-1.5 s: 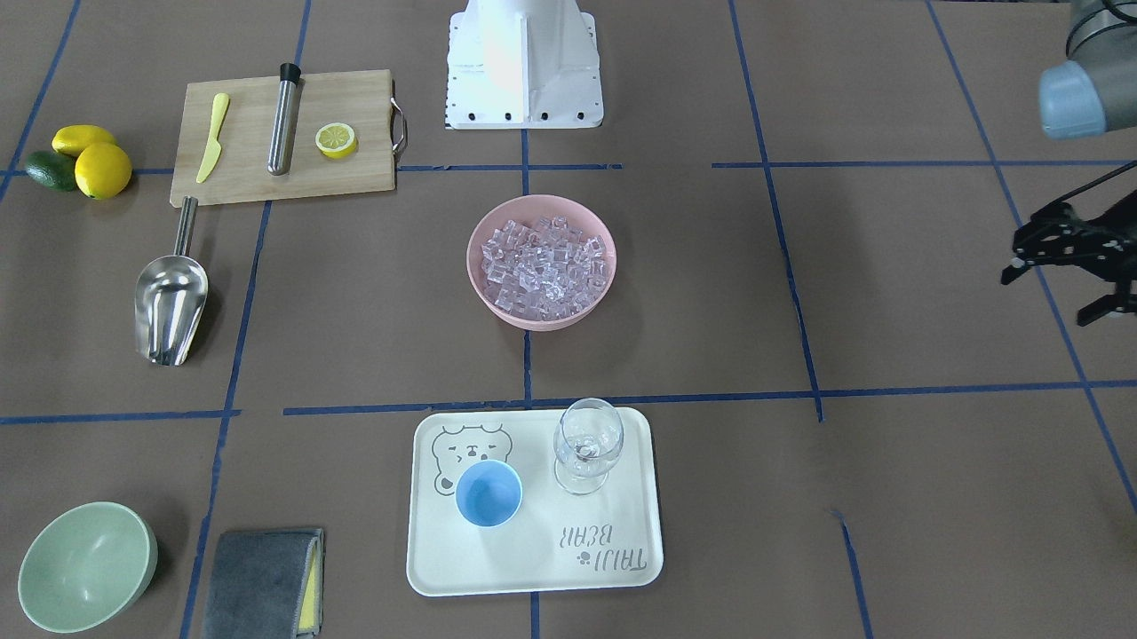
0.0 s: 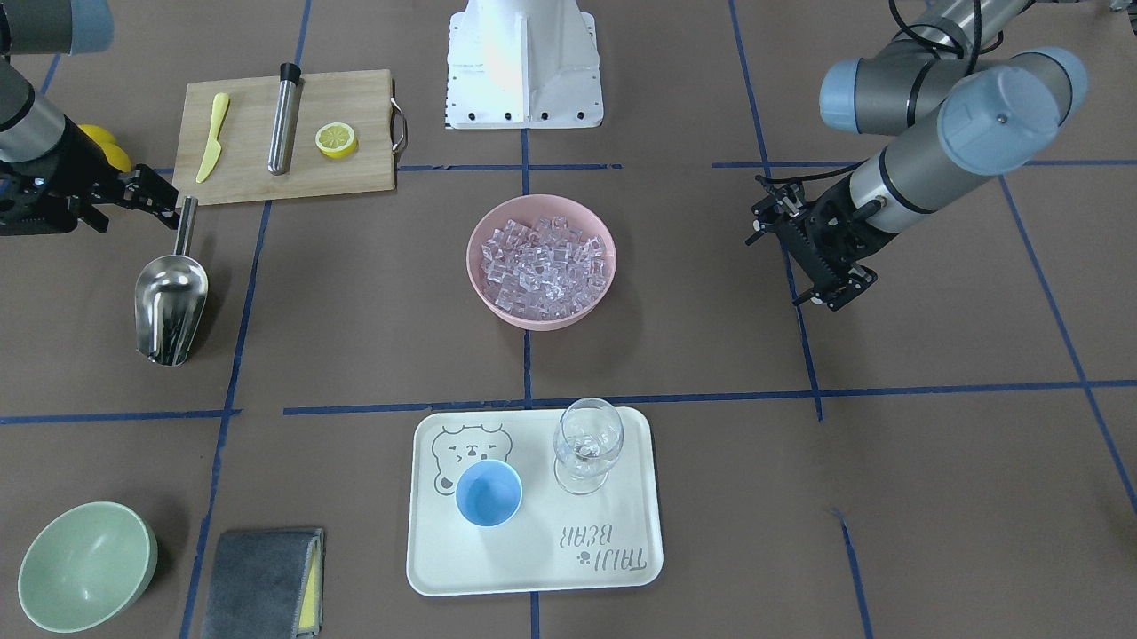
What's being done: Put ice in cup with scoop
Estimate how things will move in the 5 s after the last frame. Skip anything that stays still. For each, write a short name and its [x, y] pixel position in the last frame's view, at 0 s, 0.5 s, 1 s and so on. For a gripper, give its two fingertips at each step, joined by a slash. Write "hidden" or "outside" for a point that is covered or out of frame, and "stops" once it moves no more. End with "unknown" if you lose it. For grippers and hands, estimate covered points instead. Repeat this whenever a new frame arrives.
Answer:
metal scoop: [172, 295] [172, 295] [172, 295] [176, 294] [181, 293] [180, 298] [180, 301] [187, 300] [204, 297] [210, 293] [242, 278]
robot's left gripper: [797, 299]/[754, 244] [787, 297]/[745, 243] [785, 298]/[743, 244] [785, 299]/[742, 244] [784, 298]/[742, 244] [782, 295]/[740, 240] [781, 295]/[739, 239] [778, 294]/[736, 239] [770, 298]/[729, 241] [737, 309]/[702, 253] [710, 319]/[681, 263]
robot's right gripper: [177, 225]/[111, 228] [210, 231]/[147, 234] [226, 229]/[164, 233] [215, 231]/[174, 234] [204, 234]/[188, 235] [206, 232]/[190, 234] [214, 241]/[197, 244] [221, 242]/[203, 247] [216, 247]/[198, 254] [197, 250]/[179, 259] [193, 240]/[176, 251]

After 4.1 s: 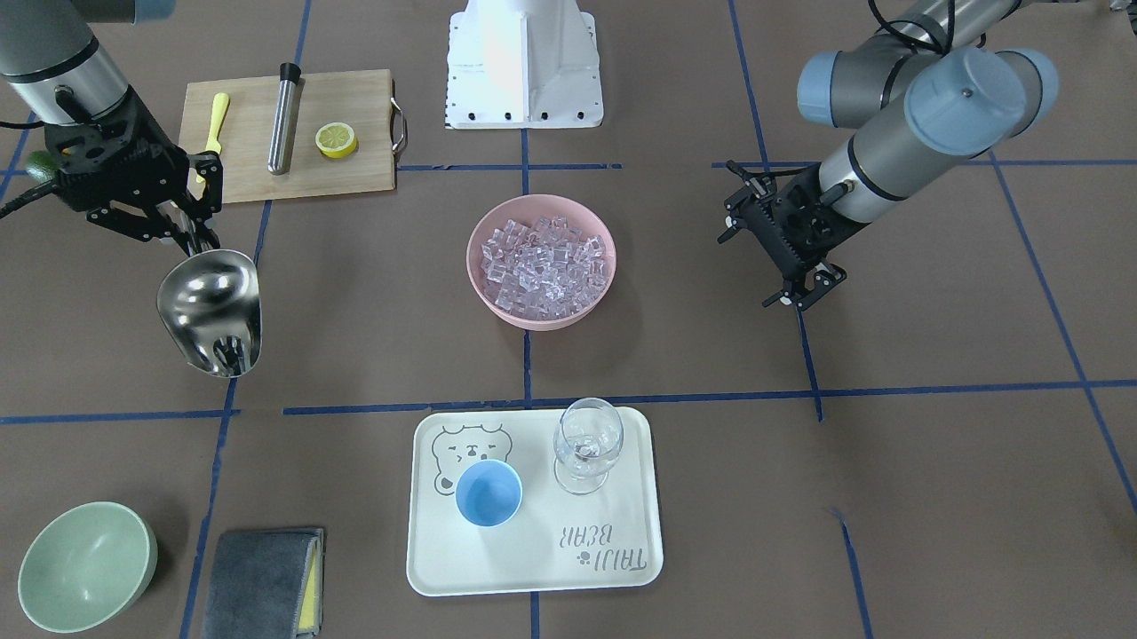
metal scoop: [208, 296] [211, 292] [253, 273] [293, 256] [328, 242] [362, 228] [385, 222] [404, 216] [424, 212] [442, 209] [447, 213]
robot's left gripper: [764, 303]/[724, 245] [731, 309]/[697, 253] [702, 321]/[677, 265] [662, 298]/[647, 244] [637, 278]/[626, 224] [624, 277]/[615, 222] [620, 286]/[610, 232] stops
robot's right gripper: [215, 247]/[197, 255] [194, 248]/[176, 258] [196, 234]/[180, 245] [235, 203]/[221, 213] [261, 193]/[249, 203] [288, 187]/[277, 198] [303, 186]/[293, 196] [327, 176]/[318, 187] [356, 168]/[349, 179] [365, 169]/[361, 181] [388, 172]/[386, 185]

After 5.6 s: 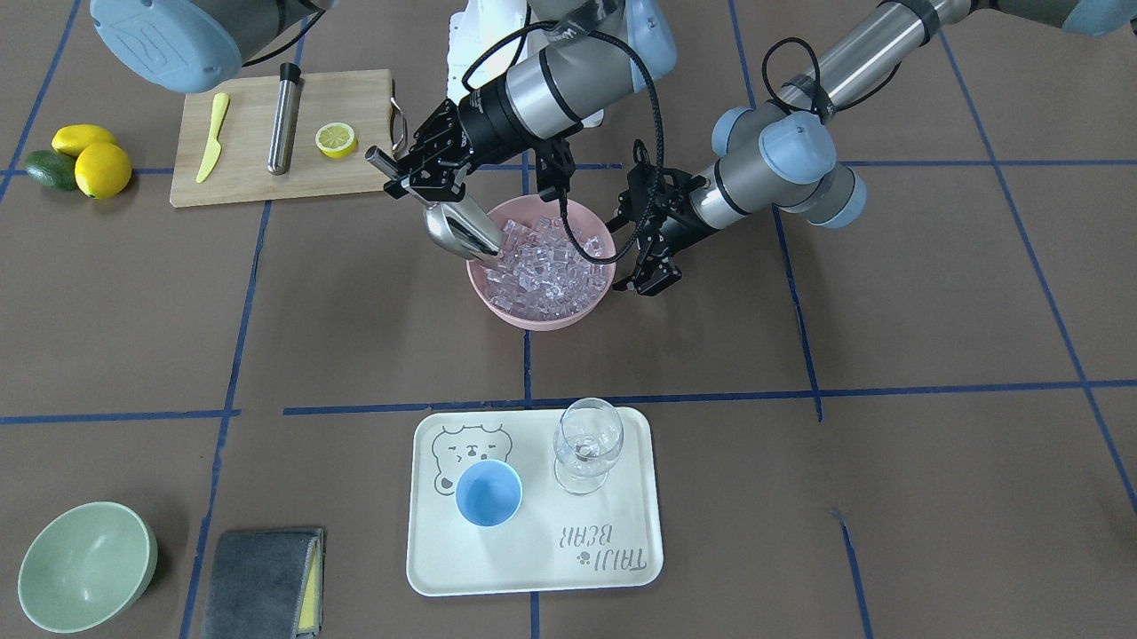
metal scoop: [453, 218] [460, 224] [468, 230] [477, 238] [485, 246] [484, 253] [483, 261] [486, 265] [489, 265] stops
robot's right gripper: [390, 179]/[389, 192] [396, 183]/[395, 197] [403, 192]/[402, 206] [411, 206]/[411, 219] [416, 225]/[416, 237] [408, 244]/[408, 256] [408, 256]/[408, 267] [413, 271]/[412, 282] [426, 274]/[425, 286] [427, 276]/[425, 288] [412, 266]/[409, 279]

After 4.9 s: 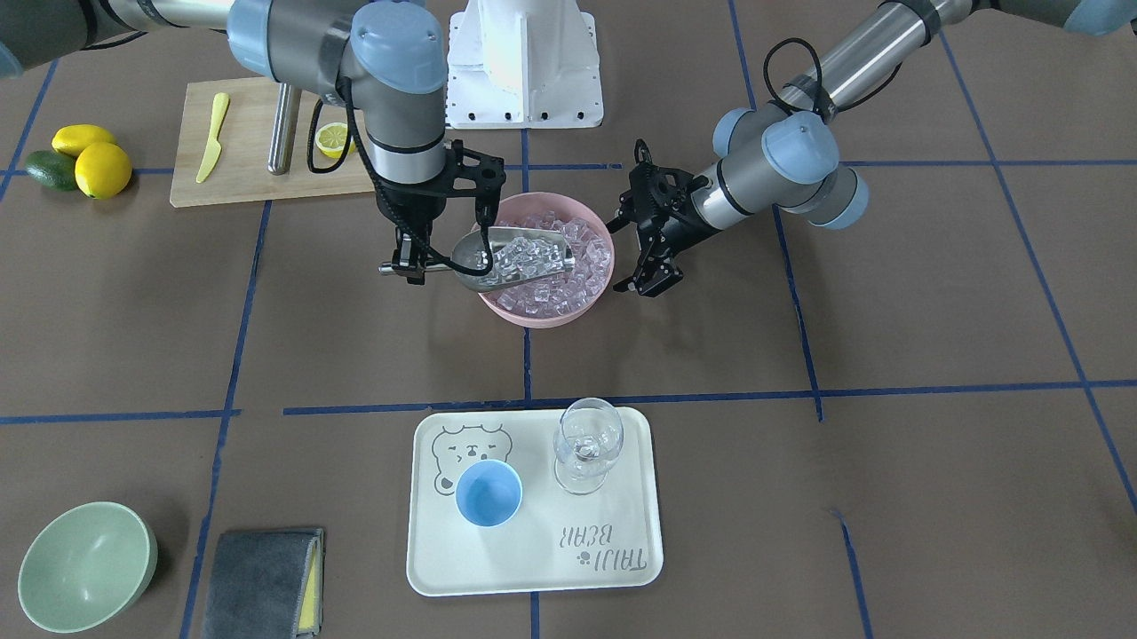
metal scoop: [496, 259] [479, 249] [446, 274] [410, 302] [410, 335] [425, 370] [439, 404] [435, 419] [421, 425] [412, 426] [407, 421]
clear ice cubes: [521, 259] [491, 251] [458, 280] [424, 313] [425, 347] [440, 381] [455, 415] [452, 433] [440, 444] [435, 450] [440, 453]
robot's left gripper: [621, 290]/[610, 236] [669, 308]/[653, 252] [770, 335]/[739, 279] [908, 370]/[852, 319] [1044, 355]/[967, 309] [1100, 348]/[1018, 307] outside/[1059, 302] outside/[1064, 302] outside/[1063, 302] outside/[1056, 299] [1133, 338]/[1053, 298]
robot's right gripper: [413, 267]/[410, 279] [398, 257]/[393, 271] [382, 256]/[371, 269] [348, 265]/[333, 276] [352, 287]/[336, 297] [377, 313]/[362, 323] [396, 328]/[381, 337] [397, 334]/[381, 343] [376, 330]/[360, 340] [344, 329]/[329, 340] [341, 329]/[325, 341]

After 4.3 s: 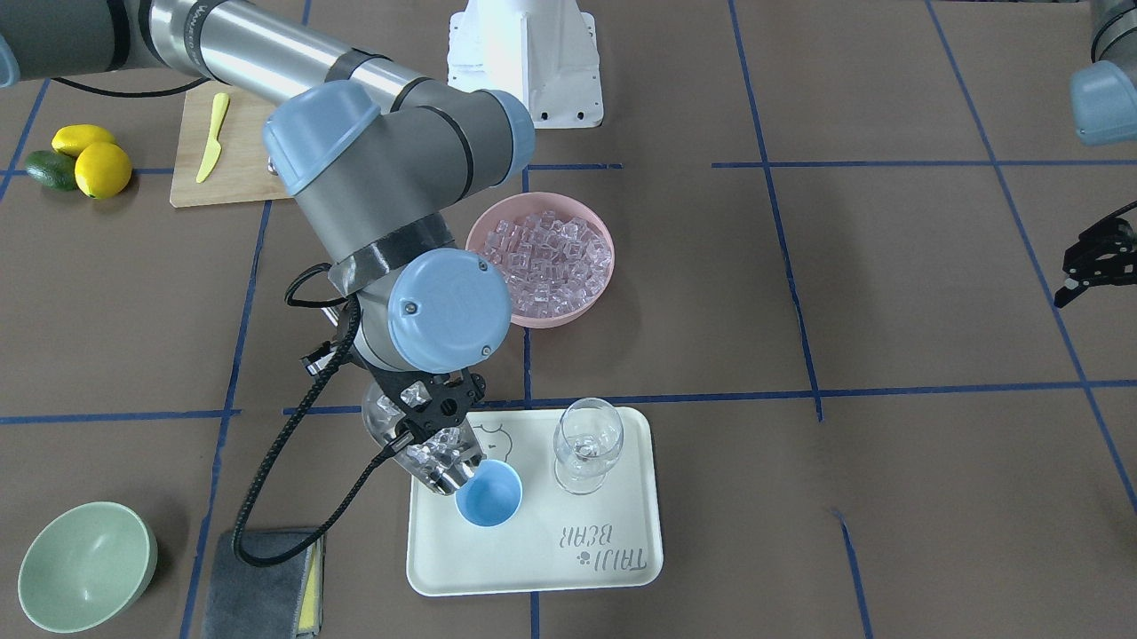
metal scoop: [414, 428] [409, 423] [404, 419] [397, 415] [390, 411] [382, 407] [363, 401] [335, 394] [263, 393] [190, 393] [125, 374]
clear ice cubes: [433, 449] [438, 452] [442, 455] [453, 465] [469, 481] [485, 497] stops
robot's right gripper: [359, 333]/[343, 343] [341, 329]/[325, 340] [338, 330]/[323, 343] [328, 334]/[313, 347] [319, 337]/[305, 350] [308, 331]/[294, 345] [286, 328]/[272, 344] [254, 328]/[243, 345] [234, 328]/[222, 345] [133, 325]/[116, 339] [28, 293]/[7, 306]

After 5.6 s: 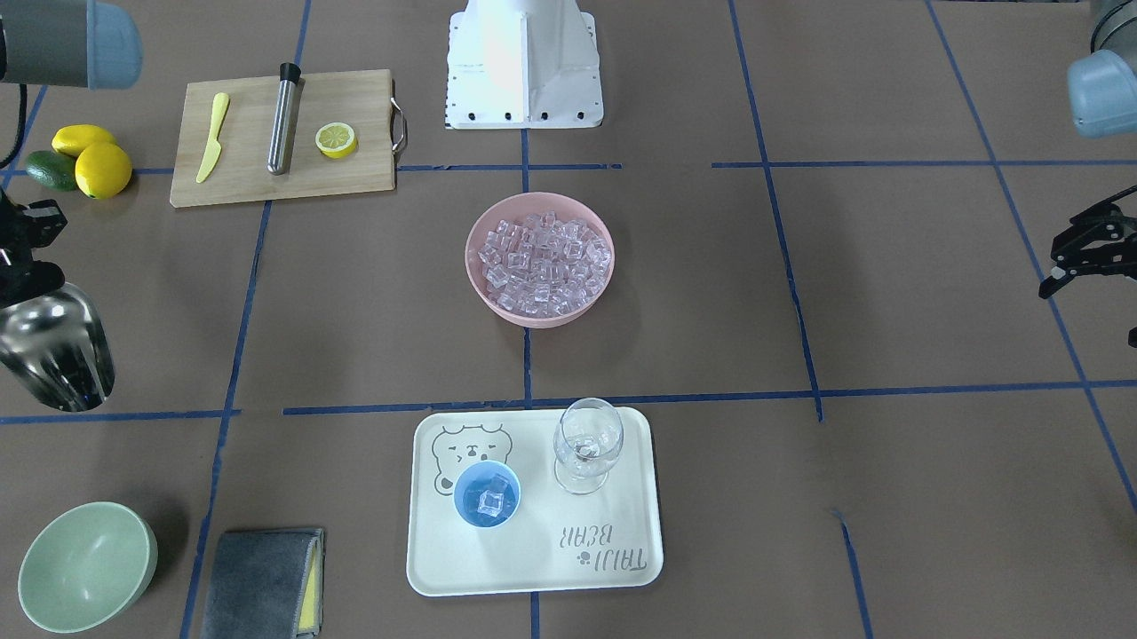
metal scoop: [48, 337] [69, 326] [90, 314] [111, 302] [117, 298] [123, 295] stops
robot's left gripper: [1128, 338]/[1046, 294] [1129, 335]/[1047, 292] outside/[1071, 280] outside/[1113, 277] outside/[1119, 276] outside/[1120, 277] outside/[1120, 278] outside/[1121, 278] outside/[1128, 275] outside outside
robot's right gripper: [24, 260]/[3, 268] [37, 251]/[17, 254] [75, 245]/[56, 246] [148, 244]/[132, 244] [162, 231]/[147, 230] [162, 229]/[146, 228] [163, 235]/[118, 231] [130, 272]/[60, 263] outside outside outside

